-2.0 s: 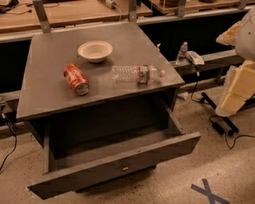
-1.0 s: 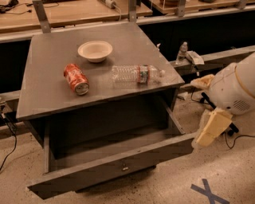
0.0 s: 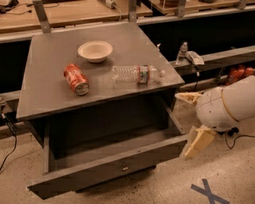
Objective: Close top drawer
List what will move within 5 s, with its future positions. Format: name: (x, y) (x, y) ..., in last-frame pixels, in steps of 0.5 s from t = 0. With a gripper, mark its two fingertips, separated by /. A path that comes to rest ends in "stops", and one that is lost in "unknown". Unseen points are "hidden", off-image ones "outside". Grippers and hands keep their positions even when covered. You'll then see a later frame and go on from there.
gray wooden drawer: (112, 141) (112, 141) (112, 141) (112, 141) (112, 141) (112, 139) (112, 137) (111, 134) (110, 132) (109, 130) (109, 127)
robot gripper with yellow fingers: (175, 95)/(182, 158) (162, 104)/(171, 164) (149, 113)/(160, 169) (145, 116)/(152, 170) (144, 117)/(149, 168) (142, 113)/(146, 163) (141, 109)/(143, 157) (139, 107)/(141, 153) (138, 107)/(140, 151) (137, 107)/(139, 149) (136, 107)/(138, 145)

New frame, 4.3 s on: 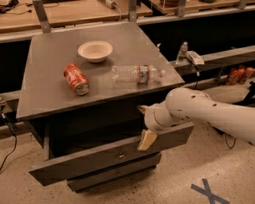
gray wooden drawer: (110, 131) (109, 128) (108, 125) (107, 121) (106, 116) stops
robot gripper with yellow fingers: (138, 107)/(139, 150) (136, 107)/(138, 146) (135, 106)/(137, 142) (133, 108)/(134, 136) (130, 107)/(131, 130) (129, 104)/(130, 129) (130, 101)/(131, 131) (132, 99)/(132, 134) (131, 107)/(130, 130) (133, 117)/(131, 133) (135, 123)/(134, 141)

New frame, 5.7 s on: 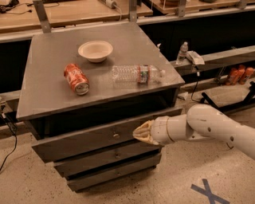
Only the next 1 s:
robot gripper with yellow fingers: (133, 132)/(133, 135) (131, 130)/(131, 133) (129, 126)/(129, 128)

